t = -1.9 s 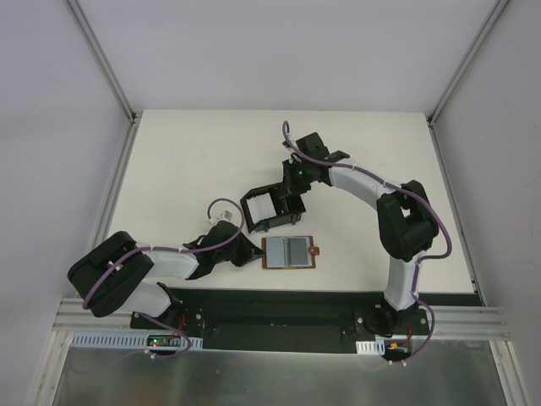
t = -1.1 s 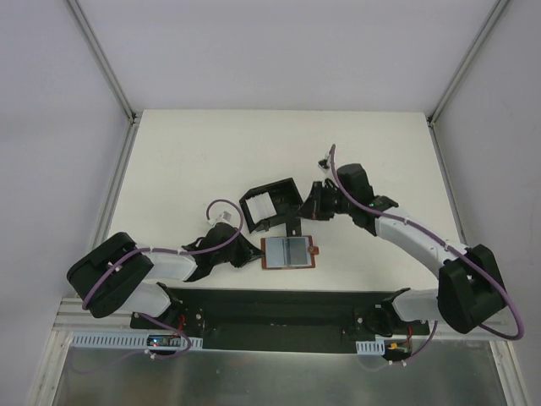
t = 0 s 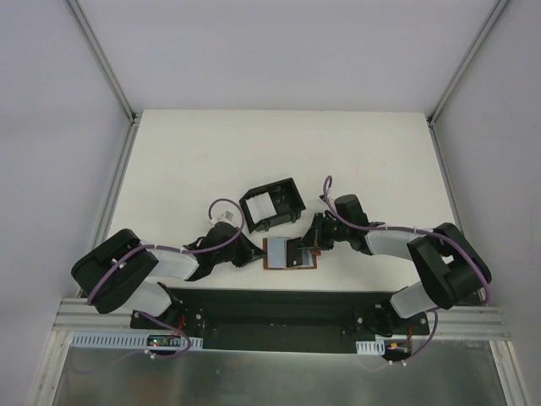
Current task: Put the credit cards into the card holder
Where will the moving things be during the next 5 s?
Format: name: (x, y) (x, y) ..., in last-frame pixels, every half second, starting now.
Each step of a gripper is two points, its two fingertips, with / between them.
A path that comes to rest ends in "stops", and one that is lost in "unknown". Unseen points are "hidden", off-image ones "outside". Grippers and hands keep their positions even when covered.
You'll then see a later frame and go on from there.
black credit card: (295, 252) (293, 253) (292, 252) (290, 252) (288, 251) (288, 252) (281, 253) (278, 253) (277, 254) (274, 255) (272, 257)
robot's right gripper: (297, 246)/(297, 246) (295, 247)/(295, 247) (295, 246)/(295, 246) (294, 243)/(294, 243) (289, 244)/(290, 245) (288, 242)/(295, 245) (281, 247)/(288, 249) (278, 249)/(285, 250) (281, 246)/(290, 246) (291, 242)/(302, 242) (303, 246)/(315, 246)

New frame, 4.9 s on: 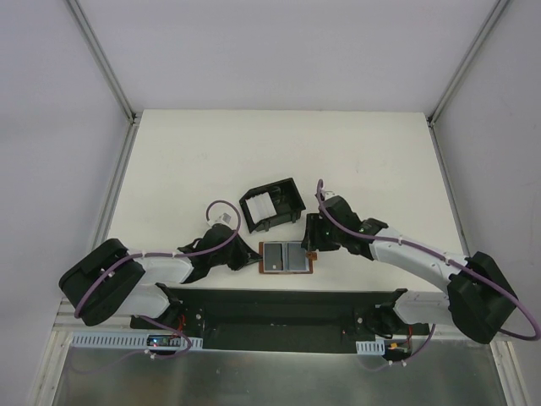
black credit card: (272, 257) (270, 258) (269, 258) (269, 258) (268, 258) (266, 260) (262, 261) (258, 260) (260, 257) hidden hidden
brown leather card holder: (286, 257) (283, 258) (281, 259) (281, 259) (281, 259) (279, 260) (275, 261) (270, 261) (273, 258) (279, 259) (283, 258)
robot's left gripper: (257, 258)/(257, 258) (255, 258)/(255, 258) (253, 259)/(253, 259) (253, 259)/(253, 259) (252, 259)/(252, 259) (250, 260)/(250, 260) (249, 260)/(249, 260) (247, 257)/(247, 257) (259, 254)/(259, 254) (281, 254)/(281, 254) (284, 261)/(295, 261)
robot's right gripper: (302, 245)/(314, 244) (299, 251)/(311, 250) (295, 252)/(310, 249) (297, 255)/(311, 251) (304, 256)/(313, 253) (310, 256)/(314, 255) (312, 258)/(312, 258) (297, 257)/(297, 257) (291, 256)/(291, 256) (294, 255)/(294, 255) (300, 257)/(300, 257)

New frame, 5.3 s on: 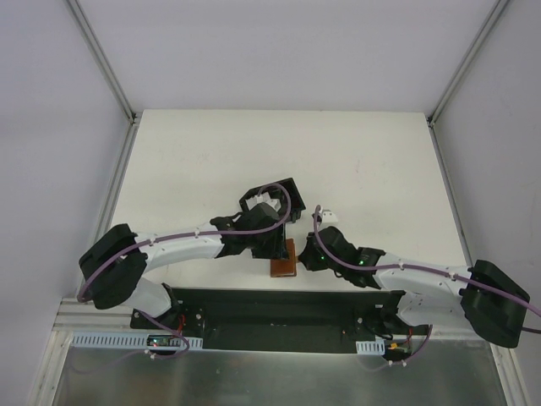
robot's left gripper: (276, 256)/(287, 256) (263, 259)/(276, 261) (270, 256)/(283, 258) (272, 257)/(283, 258) (270, 257)/(282, 257) (266, 255)/(282, 257) (270, 254)/(283, 256) stops
robot's right gripper: (300, 257)/(300, 257) (297, 256)/(297, 256) (296, 255)/(297, 255) (287, 258)/(290, 257) (289, 253)/(295, 252) (301, 254)/(303, 254) (295, 254)/(297, 253) (294, 256)/(297, 256) (291, 254)/(293, 253) stops

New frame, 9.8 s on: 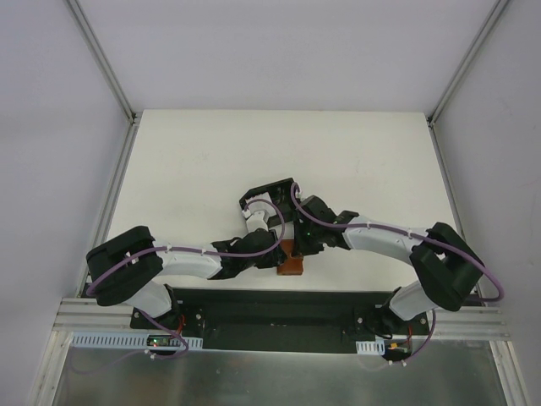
robot's left gripper: (276, 259)/(284, 259) (276, 259)/(284, 259) (276, 259)/(284, 258) (276, 259)/(283, 259) (264, 262)/(278, 262) (255, 261)/(272, 261) (265, 258)/(282, 257) (273, 258)/(286, 257) stops

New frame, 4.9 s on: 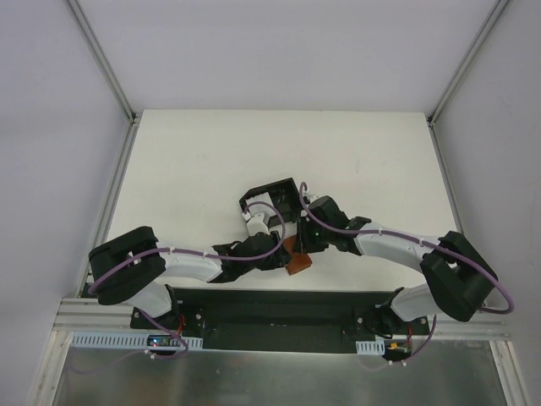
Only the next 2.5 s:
robot's left gripper: (277, 259)/(287, 258) (272, 260)/(286, 258) (232, 257)/(258, 255) (199, 249)/(224, 240) (170, 243)/(193, 227) (163, 244)/(186, 227)
robot's right gripper: (293, 250)/(299, 249) (290, 248)/(298, 247) (298, 234)/(319, 232) (327, 233)/(351, 237) (351, 231)/(375, 241) (357, 228)/(383, 236)

